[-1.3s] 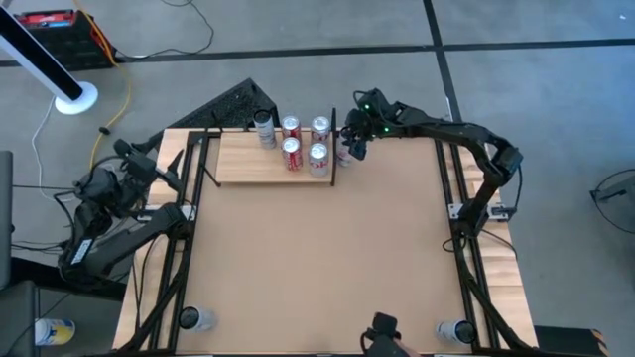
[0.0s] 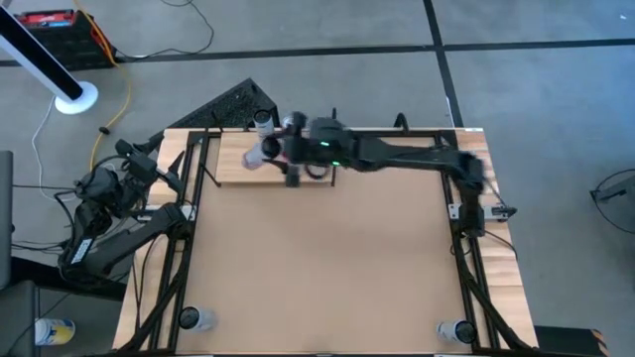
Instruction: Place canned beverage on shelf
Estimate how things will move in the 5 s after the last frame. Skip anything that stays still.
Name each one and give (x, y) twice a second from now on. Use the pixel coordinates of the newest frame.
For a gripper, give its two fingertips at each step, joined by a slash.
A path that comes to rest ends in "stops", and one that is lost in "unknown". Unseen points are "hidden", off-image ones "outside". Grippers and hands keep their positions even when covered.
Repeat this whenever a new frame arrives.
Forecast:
robot's left gripper: (166, 136)/(185, 150) (167, 137)/(185, 151) (166, 137)/(184, 150) (166, 137)/(184, 150) (197, 142)/(210, 158) (254, 137)/(263, 153) (259, 134)/(270, 153) (256, 133)/(268, 151) (261, 137)/(272, 154) (264, 140)/(274, 157) (262, 142)/(269, 154)
robot's right gripper: (267, 155)/(270, 134) (258, 153)/(260, 135) (265, 155)/(267, 139) (265, 159)/(267, 136) (285, 159)/(287, 136) (331, 156)/(335, 134) (350, 154)/(355, 129) (361, 162)/(367, 139) (358, 171)/(366, 150) (355, 185)/(361, 163) (354, 193)/(359, 169)

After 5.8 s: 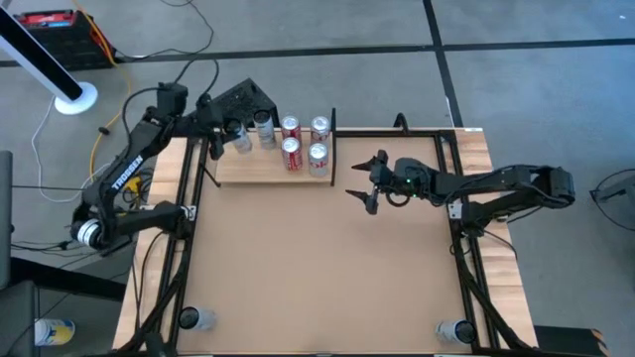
robot's left gripper: (236, 119)/(240, 132) (235, 119)/(240, 132) (238, 123)/(242, 135) (237, 123)/(243, 137) (236, 121)/(242, 136) (237, 112)/(244, 127) (264, 142)/(266, 160) (267, 158)/(272, 176) (257, 164)/(257, 165) (251, 158)/(251, 158) (247, 151)/(247, 151)

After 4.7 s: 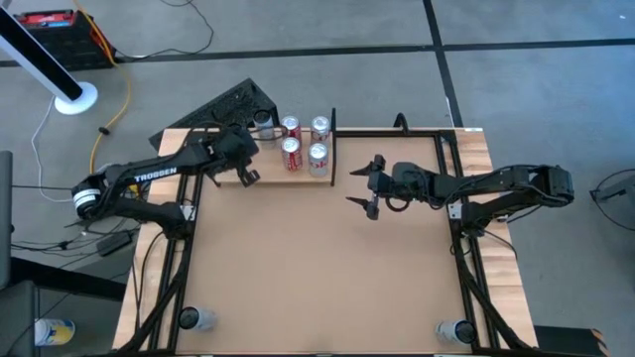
robot's left gripper: (250, 154)/(250, 154) (246, 150)/(246, 150) (246, 151)/(246, 151) (243, 147)/(243, 147) (245, 149)/(245, 149) (243, 151)/(243, 151) (244, 143)/(244, 143) (232, 151)/(232, 151) (227, 144)/(227, 144) (223, 136)/(223, 136) (223, 130)/(223, 130)

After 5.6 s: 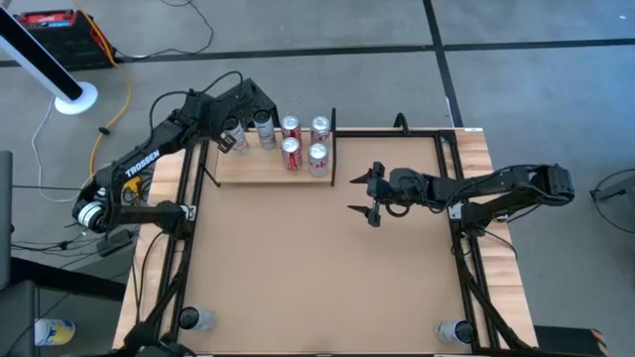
robot's left gripper: (220, 124)/(220, 124) (223, 137)/(223, 137) (235, 144)/(235, 144) (233, 138)/(233, 138) (232, 139)/(232, 139) (229, 136)/(229, 136) (229, 135)/(229, 135) (228, 144)/(228, 144) (238, 197)/(238, 197) (238, 255)/(238, 255) (211, 293)/(211, 293)
robot's right gripper: (347, 206)/(350, 182) (347, 206)/(350, 182) (346, 206)/(350, 183) (347, 206)/(350, 183) (347, 206)/(350, 183) (347, 207)/(350, 183) (347, 207)/(350, 183) (346, 206)/(350, 183) (345, 219)/(347, 195) (346, 235)/(345, 210) (347, 236)/(344, 210)

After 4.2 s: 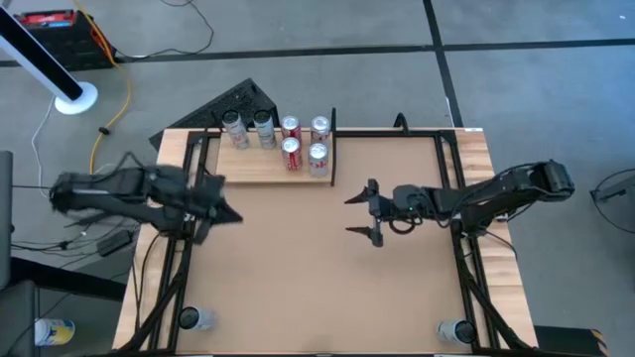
robot's left gripper: (243, 219)/(243, 219) (230, 267)/(230, 267) (208, 301)/(208, 301) (207, 304)/(210, 313) (202, 296)/(212, 317) (183, 309)/(199, 327) (185, 309)/(199, 328) (186, 310)/(199, 328) (186, 310)/(199, 329) (185, 319)/(197, 338) (184, 322)/(193, 338)
robot's right gripper: (345, 227)/(345, 202) (348, 240)/(345, 215) (345, 228)/(343, 201) (341, 221)/(340, 194) stops

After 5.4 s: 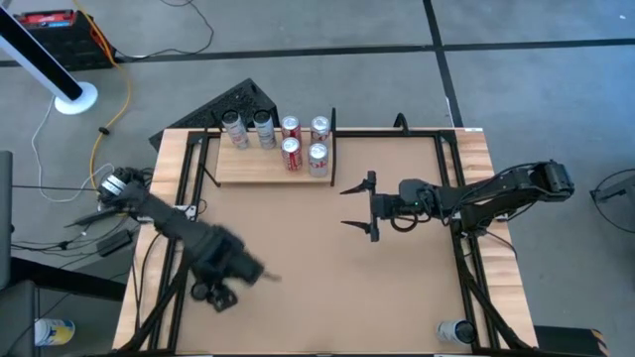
silver can with black top: (209, 293) (241, 236) (244, 201) (241, 209) (242, 205) (240, 205) (237, 205) (237, 200) stops
robot's left gripper: (201, 291)/(209, 305) (229, 225)/(238, 234) (228, 200)/(240, 205) (228, 202)/(242, 210) (227, 200)/(240, 209) (226, 197)/(239, 206) (227, 197)/(238, 207) (233, 151)/(244, 163) (222, 126)/(235, 142) (218, 176)/(213, 197) (225, 201)/(218, 225)
robot's right gripper: (341, 221)/(340, 193) (341, 219)/(340, 192) (341, 217)/(341, 190) (341, 217)/(341, 190) (341, 217)/(341, 190) (341, 217)/(341, 190) (341, 217)/(341, 190) (341, 217)/(341, 190) (342, 224)/(340, 197) (330, 231)/(328, 203) (267, 210)/(267, 185)

